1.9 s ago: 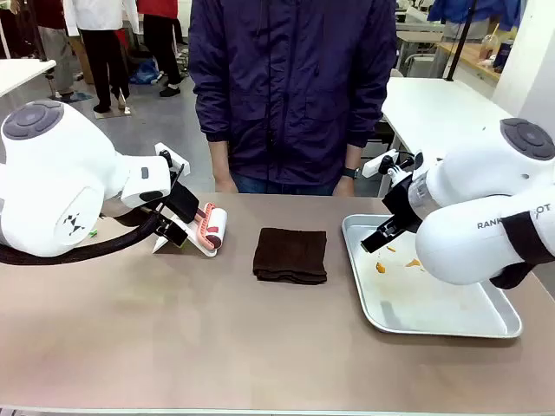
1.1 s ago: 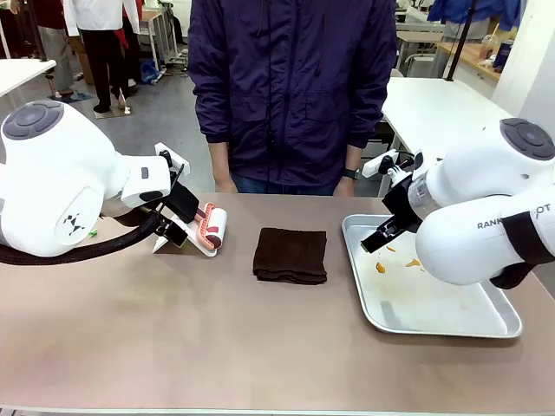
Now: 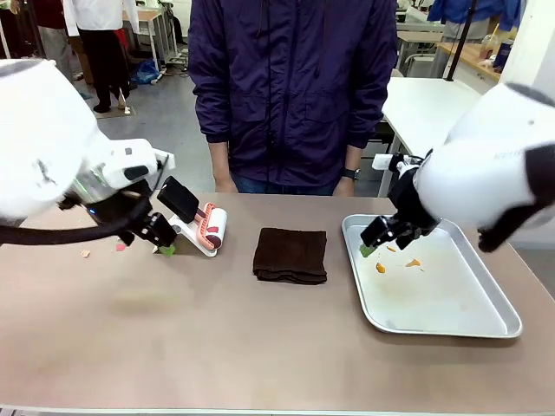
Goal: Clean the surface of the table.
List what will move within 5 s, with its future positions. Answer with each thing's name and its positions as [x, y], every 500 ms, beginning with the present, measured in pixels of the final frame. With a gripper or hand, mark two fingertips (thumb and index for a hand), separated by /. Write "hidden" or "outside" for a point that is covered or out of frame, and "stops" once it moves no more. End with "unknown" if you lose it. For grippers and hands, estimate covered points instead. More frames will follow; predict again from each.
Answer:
robot's left gripper: [171, 255]/[136, 242] [139, 214]/[107, 224] [31, 183]/[25, 210] outside outside outside outside [90, 163]/[68, 186] [112, 178]/[87, 195] [115, 175]/[94, 194] [115, 173]/[93, 191]
robot's right gripper: [398, 246]/[364, 252] [425, 229]/[399, 207] [518, 194]/[514, 149] outside outside outside [537, 203]/[528, 165] [438, 187]/[415, 164] [361, 211]/[330, 195] [344, 228]/[311, 212] [343, 227]/[310, 211]

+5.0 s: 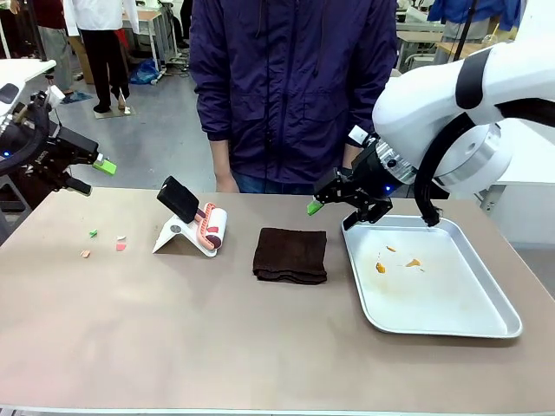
lint roller with black handle: [196, 215] [196, 215] [196, 215] [196, 215] [196, 215] [196, 215] [196, 215] [197, 214] [197, 214] [197, 207] [196, 193]
robot's left gripper: [115, 173]/[93, 191] [161, 162]/[138, 182] [181, 174]/[156, 191] [185, 185]/[158, 201] [184, 187]/[156, 203] [182, 190]/[154, 206] [178, 195]/[163, 204] [177, 192]/[169, 198] [180, 191]/[174, 196] [179, 189]/[172, 193] [176, 172]/[170, 177]
robot's right gripper: [343, 227]/[310, 211] [345, 241]/[309, 226] [332, 250]/[295, 240] [320, 252]/[284, 244] [325, 257]/[289, 250] [325, 256]/[289, 250] [320, 258]/[294, 254] [309, 256]/[299, 254] [303, 255]/[297, 253] [302, 254]/[298, 254] [300, 240]/[296, 238]

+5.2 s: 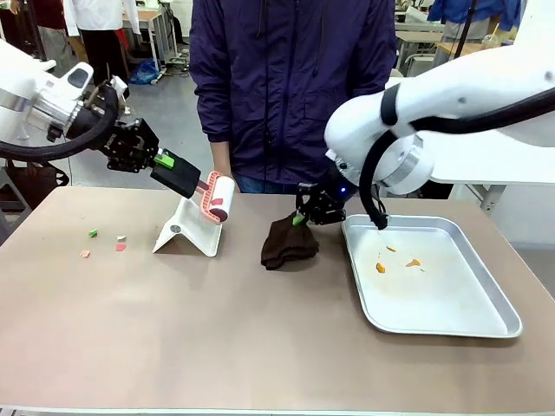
lint roller with black handle: [195, 186] [169, 167] [95, 163] [26, 201] [6, 217] stops
dark brown cloth: [289, 242] [296, 194] [360, 224] [436, 227] [496, 227] [495, 231] [494, 231] [494, 231] [494, 231] [488, 234] [469, 249]
hand on the right: outside [330, 198]/[338, 209] [330, 198]/[337, 209] [330, 198]/[337, 209] [330, 198]/[337, 209] [330, 198]/[337, 209] [332, 187]/[341, 199] [341, 162]/[358, 179] [363, 157]/[397, 176] stops
robot's left gripper: [172, 165]/[167, 171] [147, 146]/[145, 153] [49, 143]/[50, 152] outside outside stops
robot's right gripper: [298, 223]/[294, 220] [305, 174]/[304, 170] [366, 207]/[366, 202] [456, 207]/[457, 202] [514, 217]/[517, 212] [508, 216]/[510, 212] [508, 216]/[510, 212] [508, 216]/[510, 212] [508, 216]/[510, 212] [500, 220]/[502, 215] [470, 232]/[467, 229]

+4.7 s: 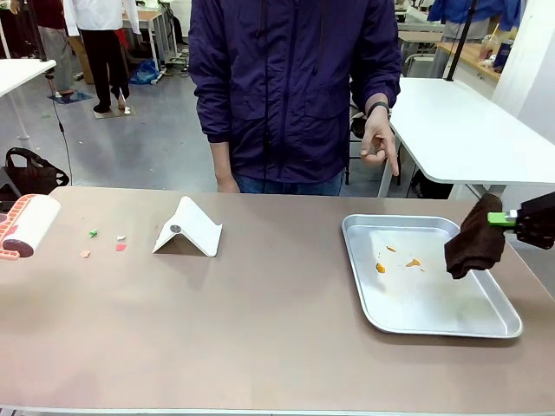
dark brown cloth: [476, 238] [465, 257] [466, 276] [440, 267] [418, 259] [405, 258] [395, 259] [390, 260] [400, 259] [401, 253] [390, 233]
hand on the left: [240, 198]/[232, 208] [238, 198]/[231, 208] [236, 198]/[228, 208] [232, 198]/[224, 208] [223, 198]/[216, 209] outside outside outside [214, 200]/[207, 211] [229, 198]/[222, 208] [235, 198]/[228, 208]
hand on the right: [362, 156]/[397, 175] [361, 156]/[395, 176] [358, 156]/[391, 175] [350, 159]/[381, 179] [332, 169]/[351, 183] [322, 184]/[328, 193] [326, 196]/[332, 206] [330, 204]/[336, 214] [333, 194]/[338, 204] [330, 198]/[338, 207] [334, 198]/[342, 208]
robot's right gripper: [485, 225]/[485, 221] [471, 244]/[468, 242] [464, 260]/[460, 259] [431, 250]/[427, 248] [404, 249]/[401, 248] [382, 251]/[378, 250] [370, 256]/[366, 255] [376, 255]/[372, 254] [393, 253]/[389, 252] [395, 248]/[391, 247] [393, 220]/[391, 216]

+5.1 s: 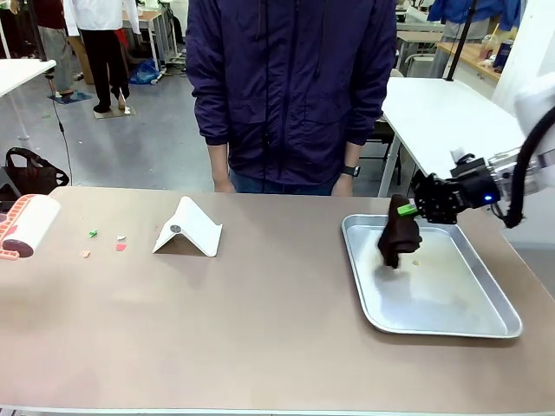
dark brown cloth: [399, 231] [451, 216] [529, 231] [546, 250] [549, 255] [519, 245] [457, 245] [438, 254] [423, 258] [400, 259] [414, 248]
hand on the right: [332, 198]/[340, 209] [334, 199]/[342, 210] [335, 199]/[343, 210] [334, 199]/[342, 209] [333, 198]/[341, 209] [332, 198]/[340, 208] [333, 199]/[341, 209] [335, 199]/[343, 210] [336, 199]/[344, 210] [338, 200]/[346, 210] [344, 201]/[352, 211]
robot's right gripper: [400, 217]/[398, 214] [455, 201]/[456, 197] [547, 217]/[549, 213] outside outside [525, 227]/[525, 224] [460, 232]/[457, 230] [435, 250]/[432, 249] [418, 254]/[414, 253] [391, 255]/[388, 253] [403, 251]/[400, 250]

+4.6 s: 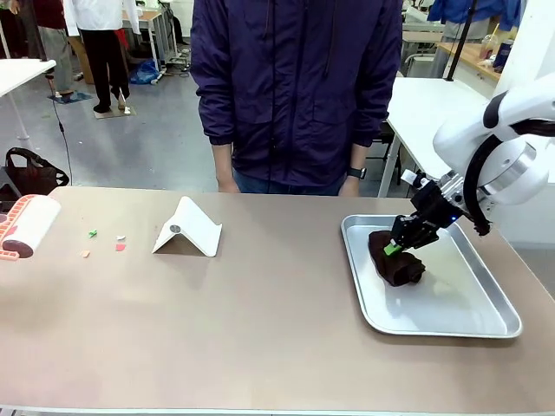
lint roller with black handle: [7, 217] [7, 217] [7, 217] [7, 217] [7, 217] [7, 217] [7, 217] [7, 217] [7, 217] [15, 223] [38, 226]
dark brown cloth: [395, 259] [419, 245] [442, 231] [467, 221] [495, 217] [523, 213] [540, 211] stops
hand on the left: [240, 198]/[232, 208] [247, 198]/[239, 208] [254, 198]/[246, 209] [258, 198]/[250, 209] [258, 198]/[250, 209] [258, 198]/[250, 209] [257, 198]/[249, 209] [256, 198]/[248, 208] [252, 198]/[245, 208] [245, 197]/[238, 207] [238, 196]/[230, 206]
hand on the right: [338, 200]/[346, 211] [346, 201]/[353, 211] [354, 202]/[361, 212] [358, 202]/[365, 212] [358, 202]/[365, 213] [358, 203]/[365, 213] [358, 203]/[365, 213] [356, 204]/[363, 214] [354, 205]/[361, 215] [346, 205]/[352, 215] [335, 202]/[342, 212]
robot's right gripper: [390, 255]/[386, 253] [412, 250]/[408, 248] [440, 243]/[437, 241] [494, 193]/[495, 189] outside outside stops

